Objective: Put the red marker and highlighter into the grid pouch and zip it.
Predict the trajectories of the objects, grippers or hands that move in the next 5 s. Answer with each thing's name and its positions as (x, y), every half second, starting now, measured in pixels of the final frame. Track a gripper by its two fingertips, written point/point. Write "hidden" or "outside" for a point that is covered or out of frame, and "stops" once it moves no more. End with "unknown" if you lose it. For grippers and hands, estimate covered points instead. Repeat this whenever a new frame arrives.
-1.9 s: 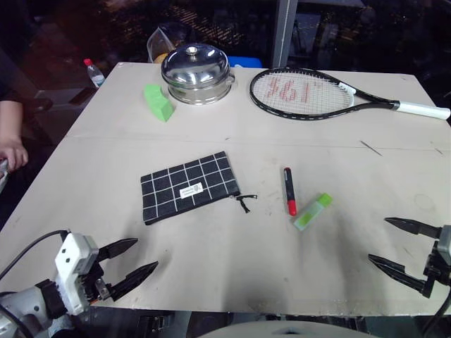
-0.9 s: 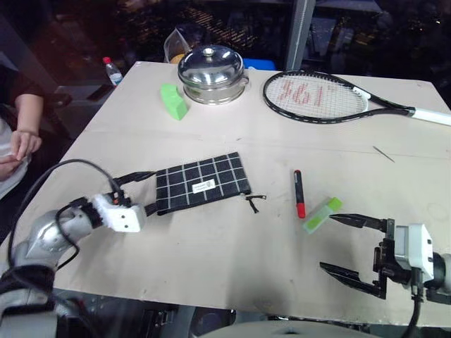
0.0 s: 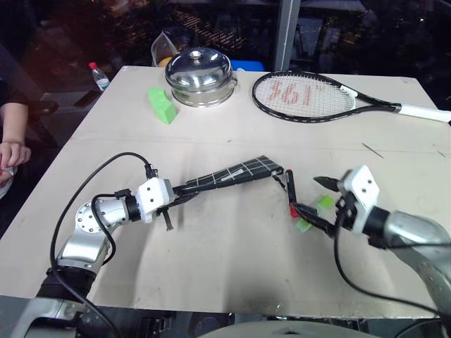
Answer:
black grid pouch: (231, 175) (235, 176) (240, 174) (250, 170) (256, 173) (264, 179) (274, 181) (278, 181) (281, 178) (283, 179) (284, 178)
left gripper: (197, 187)/(199, 192) (202, 190)/(204, 195) (207, 187)/(210, 192) (220, 179)/(223, 183) (228, 186)/(230, 190) (235, 194)/(237, 199) (241, 197)/(242, 201) (243, 197)/(244, 201) (244, 194)/(246, 198) (248, 187)/(250, 191) (255, 181)/(257, 185)
right gripper: (313, 178)/(290, 204) (266, 178)/(264, 182) (268, 175)/(266, 178) (258, 170)/(257, 173) (265, 174)/(264, 176) (278, 183)/(277, 185) (281, 191)/(280, 194) (278, 196)/(276, 199) (275, 194)/(274, 197) (274, 191)/(272, 194) (272, 186)/(270, 189)

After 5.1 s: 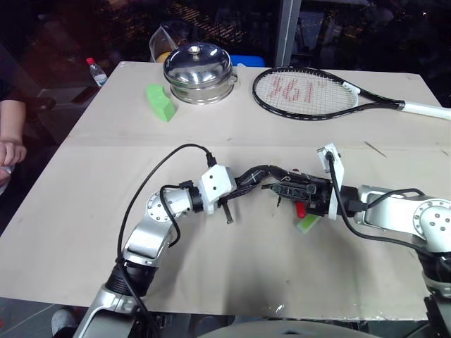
black grid pouch: (285, 177) (289, 180) (291, 183) (294, 186) (298, 189) (296, 184) (293, 180) (290, 180) (275, 169) (262, 159) (269, 154)
left gripper: (256, 180)/(259, 184) (254, 190)/(255, 195) (256, 194)/(257, 199) (258, 198)/(259, 202) (261, 201)/(262, 205) (257, 195)/(258, 200) (253, 190)/(254, 194) (249, 186)/(251, 190) (247, 175)/(249, 179) (245, 164)/(247, 168) (247, 162)/(248, 166)
right gripper: (271, 185)/(270, 188) (276, 185)/(274, 188) (276, 188)/(274, 191) (276, 192)/(274, 195) (276, 195)/(275, 198) (284, 187)/(282, 190) (291, 179)/(289, 182) (291, 179)/(290, 182) (278, 168)/(278, 171) (267, 157)/(267, 161) (273, 151)/(277, 169)

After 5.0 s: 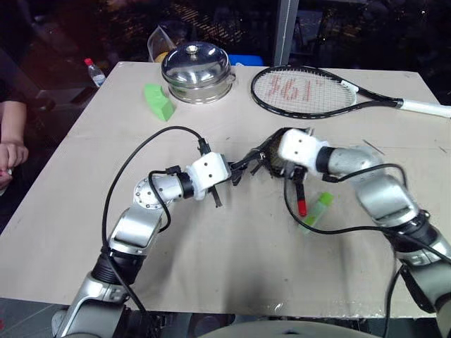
black grid pouch: (269, 154) (249, 154) (251, 156) (256, 157) (266, 161) (262, 167) (261, 168) (262, 165) (276, 168) (279, 167) (280, 166)
red and black marker: (300, 192) (300, 192) (294, 189) (294, 156) (269, 161) (264, 164) (262, 164) (261, 163) hidden hidden hidden
green highlighter: (315, 214) (315, 214) (321, 215) (319, 215) (319, 215) (319, 215) (319, 215) (305, 206) (300, 164) (304, 164) hidden
left gripper: (247, 162)/(248, 166) (220, 156)/(221, 160) (220, 158)/(221, 162) (226, 162)/(228, 166) (239, 168)/(240, 173) (229, 168)/(230, 173) (227, 168)/(228, 173) (227, 168)/(228, 172) (240, 170)/(242, 174) (244, 169)/(245, 173) (251, 170)/(252, 174)
right gripper: (273, 151)/(277, 169) (304, 182)/(280, 183) (297, 185)/(291, 192) (282, 152)/(281, 158) (269, 151)/(269, 167) (321, 168)/(329, 201) (311, 204)/(329, 223) (303, 199)/(306, 214) (299, 159)/(299, 170) (301, 158)/(301, 170) (285, 158)/(285, 173)

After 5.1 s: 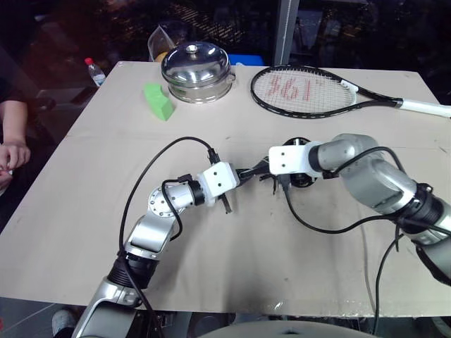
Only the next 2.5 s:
black grid pouch: (280, 166) (283, 157) (283, 151) (279, 156) (271, 165) (268, 168)
left gripper: (252, 170)/(254, 174) (250, 165)/(251, 170) (249, 164)/(250, 168) (238, 166)/(243, 175) (220, 170)/(230, 186) (190, 189)/(204, 207)
right gripper: (282, 158)/(282, 173) (269, 157)/(271, 168) (259, 161)/(259, 166) (284, 169)/(278, 179) (333, 186)/(319, 205) (384, 201)/(363, 232)

